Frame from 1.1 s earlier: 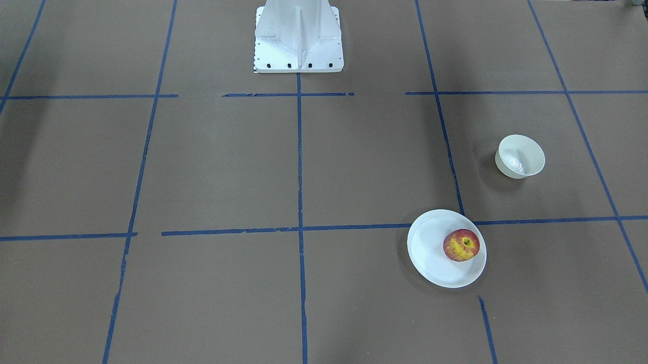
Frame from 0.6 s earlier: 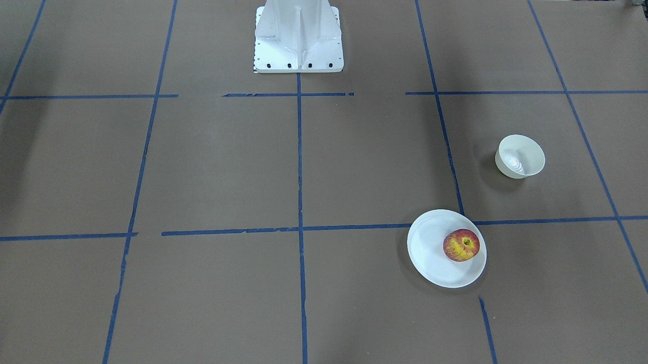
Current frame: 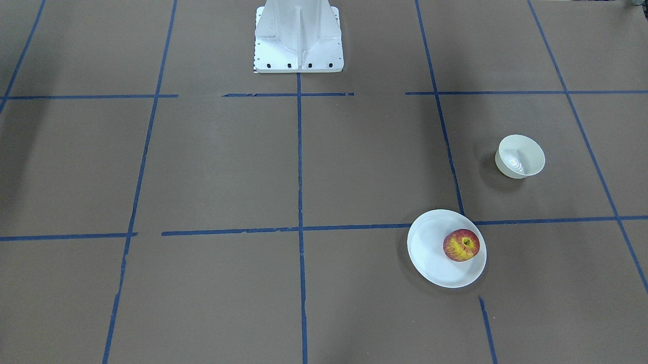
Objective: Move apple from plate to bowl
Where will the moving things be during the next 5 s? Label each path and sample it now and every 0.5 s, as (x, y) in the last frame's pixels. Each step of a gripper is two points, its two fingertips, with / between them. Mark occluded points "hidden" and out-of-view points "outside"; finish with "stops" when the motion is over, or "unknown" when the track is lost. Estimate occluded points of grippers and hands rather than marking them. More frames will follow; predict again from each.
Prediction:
red and yellow apple: (462, 245) (462, 245) (462, 245) (462, 245) (462, 245) (462, 245) (473, 235) (490, 219) (508, 204) (525, 186) (540, 168)
robot's left gripper: outside outside (594, 194)/(553, 196) (513, 232)/(477, 236) (487, 240)/(453, 246) (480, 244)/(446, 249) (476, 244)/(442, 248) (474, 247)/(448, 250) (503, 227)/(475, 229) (549, 166)/(521, 165) (566, 149)/(540, 149)

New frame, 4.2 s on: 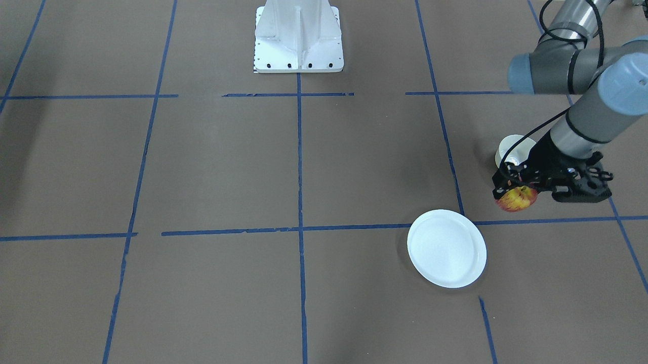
red and yellow apple: (516, 196) (532, 177) (547, 159) (548, 149) (534, 149) (528, 151) (521, 153) stops
robot's left gripper: (525, 197)/(496, 197) (562, 153)/(535, 152) (567, 148)/(542, 149) (554, 150)/(530, 153) (540, 150)/(517, 152) (534, 152)/(512, 154) (534, 153)/(510, 154) (537, 149)/(507, 150) (586, 149)/(551, 147) outside outside

